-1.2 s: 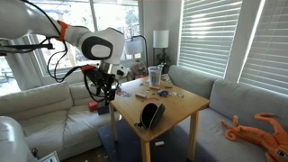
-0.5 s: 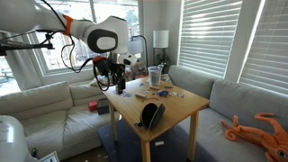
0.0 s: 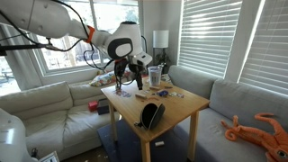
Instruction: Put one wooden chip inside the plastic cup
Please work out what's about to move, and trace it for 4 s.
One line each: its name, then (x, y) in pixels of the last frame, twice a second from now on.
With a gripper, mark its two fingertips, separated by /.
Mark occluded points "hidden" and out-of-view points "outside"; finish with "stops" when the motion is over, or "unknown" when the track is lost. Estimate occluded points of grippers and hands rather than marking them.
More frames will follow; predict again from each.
light wooden block: (141, 96) (141, 96) (141, 96) (141, 96) (141, 96) (143, 90) (147, 81) (153, 64) (159, 56)
gripper: (141, 89)/(139, 80) (145, 94)/(146, 85) (140, 93)/(143, 85) (139, 97)/(143, 90) (140, 98)/(143, 94) (143, 92)/(144, 90) (149, 82)/(149, 80) (152, 62)/(151, 61) (162, 58)/(160, 56)

